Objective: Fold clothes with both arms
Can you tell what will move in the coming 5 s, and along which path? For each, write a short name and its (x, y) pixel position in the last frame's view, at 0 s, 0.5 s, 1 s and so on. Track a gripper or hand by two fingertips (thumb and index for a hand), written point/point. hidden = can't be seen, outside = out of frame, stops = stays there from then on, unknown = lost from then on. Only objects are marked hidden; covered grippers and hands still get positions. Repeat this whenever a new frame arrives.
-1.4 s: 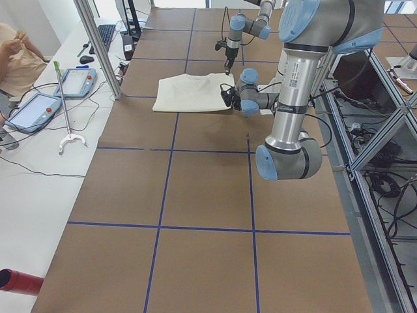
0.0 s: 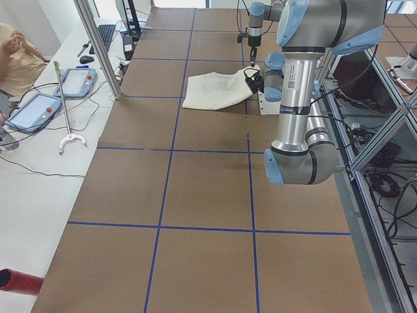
cream shirt: (218, 90) (213, 91) (206, 91) (200, 90) (195, 90) stops
human hand on the right: (12, 35)/(12, 37) (11, 33)/(11, 36) (12, 33)/(12, 34) (13, 32)/(13, 32) (13, 32)/(13, 31) (13, 33)/(12, 31) (12, 31)/(10, 30) (11, 32)/(10, 31) (10, 33)/(9, 31) (15, 31)/(14, 28) (15, 32)/(13, 29)
robot's left gripper: (257, 90)/(257, 89) (240, 85)/(239, 84) (216, 89)/(215, 89) (194, 93)/(194, 93) (183, 97)/(183, 96) (178, 98)/(177, 96) (176, 98)/(174, 90) (179, 100)/(179, 100) (177, 102)/(177, 102) (163, 106)/(163, 106) (150, 117)/(150, 117)
robot's right gripper: (252, 67)/(253, 67) (233, 63)/(233, 63) (209, 69)/(209, 68) (198, 71)/(198, 71) (192, 73)/(193, 73) (190, 72)/(190, 72) (187, 68)/(192, 64) (195, 74)/(199, 70) (194, 76)/(194, 76) (183, 70)/(183, 70) (176, 55)/(176, 55)

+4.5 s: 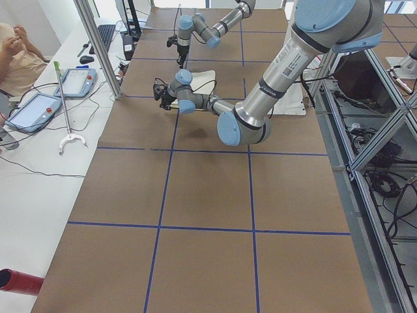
human hand on the left: (13, 38)/(19, 37) (13, 38)/(19, 37) (13, 38)/(18, 37) (13, 38)/(18, 36) (13, 37)/(18, 36) (12, 36)/(17, 35) (12, 36)/(17, 35) (12, 37)/(16, 36) (21, 43)/(27, 45) (25, 45)/(31, 48) (22, 42)/(27, 44)
robot's left gripper: (162, 106)/(162, 106) (150, 118)/(150, 118) (145, 143)/(145, 143) (138, 182)/(138, 182) (153, 193)/(154, 190) (205, 222)/(207, 202) (209, 218)/(212, 196) (203, 213)/(207, 190) (197, 205)/(202, 183) (197, 202)/(203, 180) (195, 197)/(202, 176)
robot's right gripper: (182, 69)/(182, 69) (176, 54)/(176, 54) (177, 27)/(177, 27) (184, 13)/(184, 13) (190, 7)/(190, 6) (193, 11)/(194, 6) (195, 13)/(195, 8) stops

